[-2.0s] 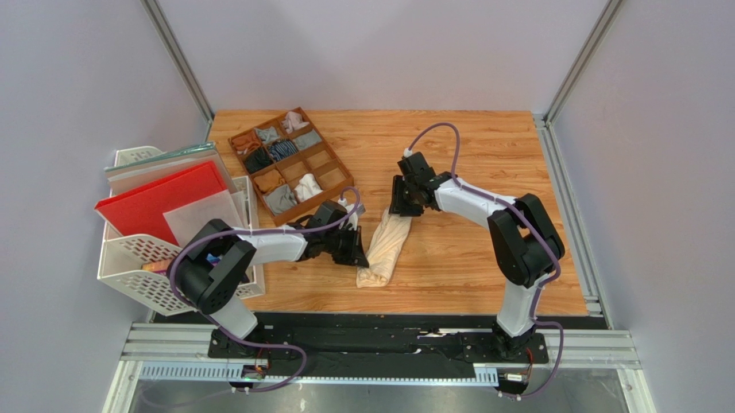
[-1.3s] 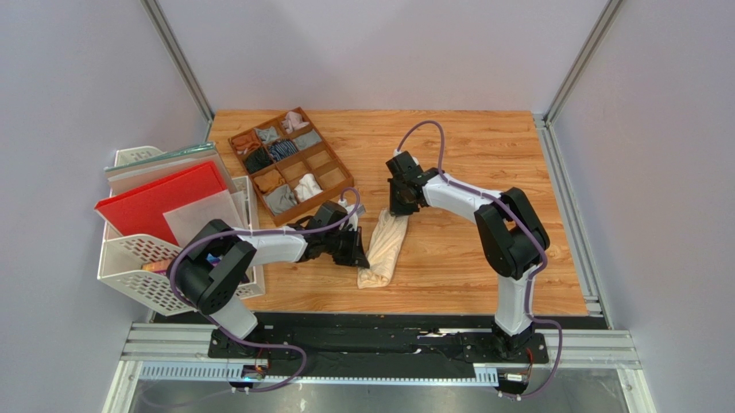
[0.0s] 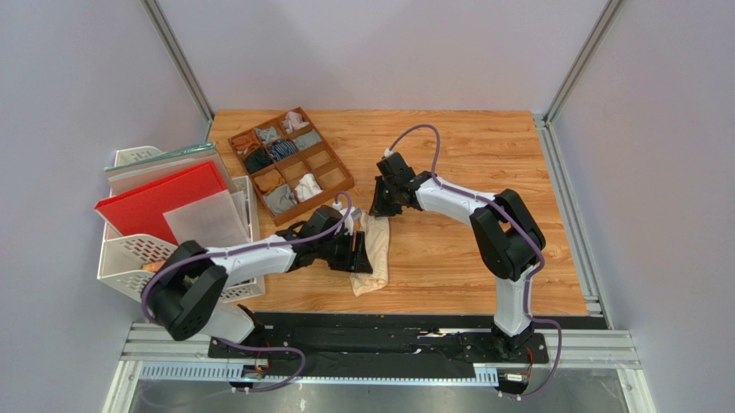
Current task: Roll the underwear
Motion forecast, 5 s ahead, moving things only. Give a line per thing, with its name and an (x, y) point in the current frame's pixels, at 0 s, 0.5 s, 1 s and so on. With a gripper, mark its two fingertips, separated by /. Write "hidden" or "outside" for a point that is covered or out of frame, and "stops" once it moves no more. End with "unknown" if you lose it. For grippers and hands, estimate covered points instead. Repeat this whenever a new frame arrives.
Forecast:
cream underwear: (371, 254) (371, 254) (371, 254) (370, 253) (366, 253) (365, 254) (364, 254) (368, 257) (369, 258) (367, 262) (364, 268)
robot's left gripper: (358, 269)/(371, 271) (334, 238)/(350, 237) (351, 222)/(359, 221) (356, 219)/(360, 218) (360, 217)/(363, 216) (357, 216)/(368, 214) (359, 215)/(372, 212) (367, 214)/(368, 214) (370, 219)/(370, 219) (377, 219)/(377, 219) (381, 230)/(381, 230)
robot's right gripper: (372, 213)/(374, 214) (364, 203)/(377, 205) (383, 215)/(384, 216) (379, 220)/(379, 221) (372, 222)/(373, 223) (369, 224)/(370, 224) (369, 225)/(369, 226) (369, 226)/(369, 226) (388, 200)/(403, 203) (392, 225)/(408, 229) (395, 226)/(408, 227)

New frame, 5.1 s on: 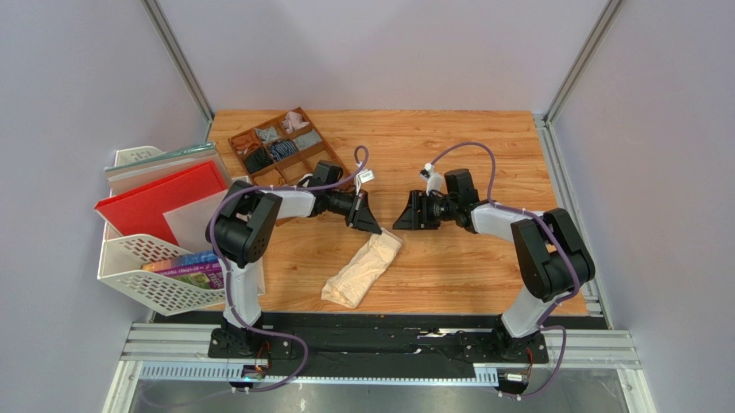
cream underwear: (363, 270) (361, 273) (361, 273) (364, 269) (369, 261) (374, 253) (376, 250) stops
robot's left gripper: (382, 233)/(382, 233) (383, 237)/(383, 237) (384, 238)/(384, 238) (384, 239)/(384, 239) (381, 225)/(384, 229) (374, 231)/(382, 234) (380, 253)/(387, 255) (386, 249)/(393, 249) stops
robot's right gripper: (394, 226)/(406, 226) (389, 232)/(396, 229) (381, 242)/(387, 237) (385, 247)/(388, 245) (397, 243)/(397, 243) (408, 237)/(409, 237) (413, 232)/(413, 232) (411, 236)/(411, 236) (407, 237)/(407, 237) (398, 239)/(401, 238) (397, 240)/(404, 241)

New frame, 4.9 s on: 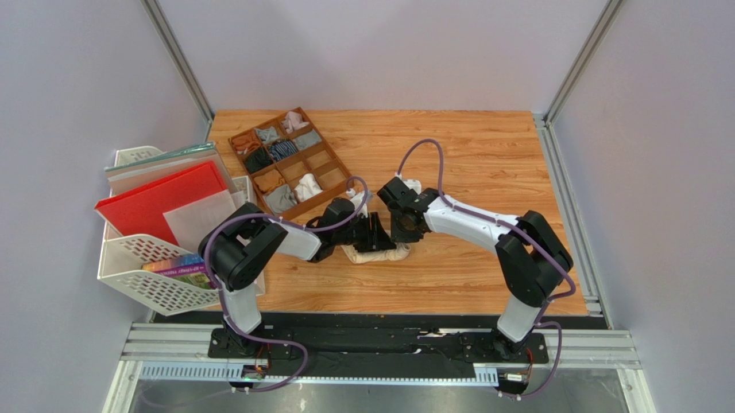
robot's left gripper: (388, 247)/(395, 246) (387, 247)/(395, 247) (386, 247)/(394, 247) (368, 247)/(378, 247) (372, 246)/(382, 246) (374, 245)/(384, 245) (362, 250)/(372, 251) stops
robot's right gripper: (397, 240)/(404, 240) (392, 238)/(402, 239) (392, 239)/(400, 242) (401, 239)/(401, 239) (399, 234)/(399, 234) (395, 237)/(395, 237) (382, 237)/(390, 239) (374, 237)/(386, 240) stops

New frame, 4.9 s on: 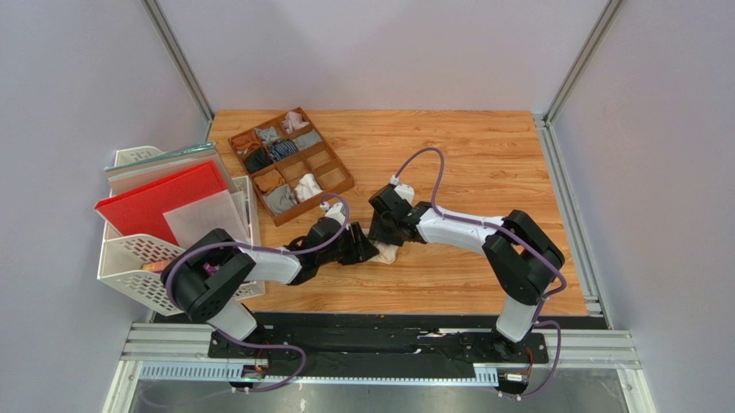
cream underwear: (380, 248) (380, 250) (380, 250) (381, 249) (381, 249) (380, 249) (378, 249) (373, 250) (375, 250) (383, 248) (396, 246)
robot's left gripper: (366, 252)/(377, 250) (363, 252)/(374, 248) (365, 253)/(376, 249) (368, 252)/(379, 248) (368, 254)/(380, 250) (367, 255)/(379, 251) (366, 255)/(378, 252) (368, 235)/(379, 234) (373, 245)/(383, 244) stops
robot's right gripper: (371, 238)/(384, 241) (369, 240)/(383, 243) (369, 240)/(388, 244) (378, 231)/(398, 235) (400, 247)/(418, 254) (390, 247)/(407, 255) (386, 252)/(395, 256) (390, 253)/(391, 253) (392, 252)/(393, 253) (402, 249)/(403, 249) (418, 241)/(419, 241)

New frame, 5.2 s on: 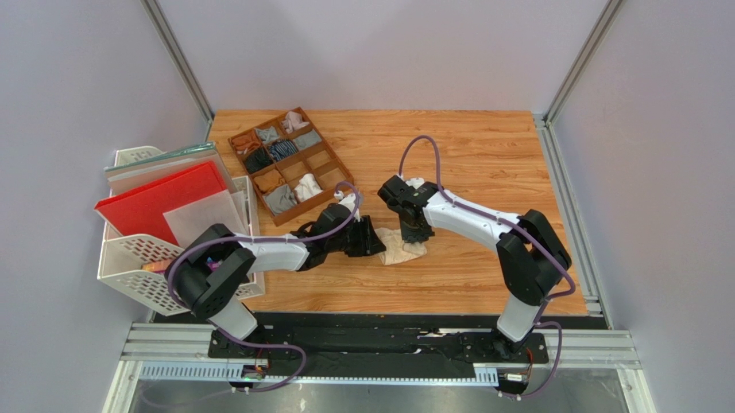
robot's left gripper: (375, 248)/(385, 248) (381, 249)/(389, 249) (386, 252)/(395, 251) (375, 250)/(387, 249) (372, 250)/(384, 248) (363, 252)/(376, 249) (368, 249)/(382, 246) (382, 248)/(382, 248) (386, 252)/(386, 252) (389, 249)/(389, 249) (399, 254)/(399, 254)
robot's right gripper: (418, 240)/(419, 240) (417, 242)/(419, 241) (415, 242)/(416, 241) (413, 244)/(413, 244) (412, 244)/(413, 244) (411, 245)/(412, 244) (410, 245)/(411, 245) (409, 246)/(410, 245) (405, 247)/(406, 247) (402, 248)/(404, 248) (404, 255)/(409, 254)

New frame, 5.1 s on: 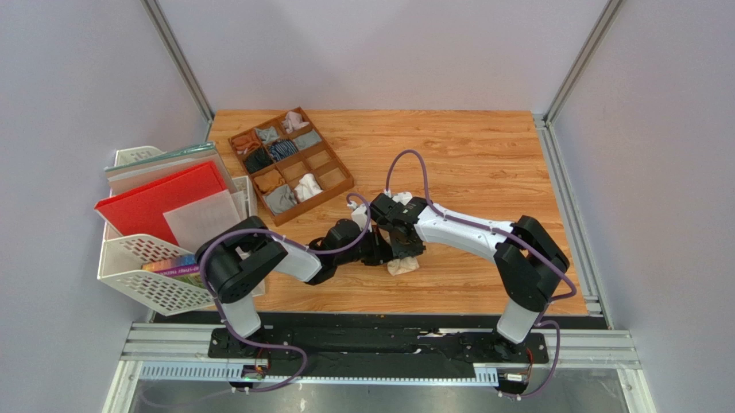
cream underwear: (402, 260) (404, 263) (402, 263) (400, 264) (394, 264) (390, 263) (388, 261) (387, 260) (389, 258) stops
robot's left gripper: (399, 254)/(399, 254) (401, 256)/(401, 256) (400, 256)/(400, 256) (399, 255)/(399, 255) (389, 256)/(389, 256) (383, 256)/(383, 256) (375, 255)/(379, 254) (367, 262)/(376, 260) (370, 262)/(380, 260) (375, 259)/(383, 258) (377, 256)/(384, 255)
robot's right gripper: (404, 256)/(411, 254) (397, 260)/(416, 257) (393, 260)/(412, 256) (391, 261)/(409, 256) (386, 259)/(402, 255) (376, 256)/(391, 252) (372, 254)/(387, 251) (368, 252)/(385, 250) (368, 251)/(386, 249) (370, 249)/(388, 248) (371, 241)/(390, 243)

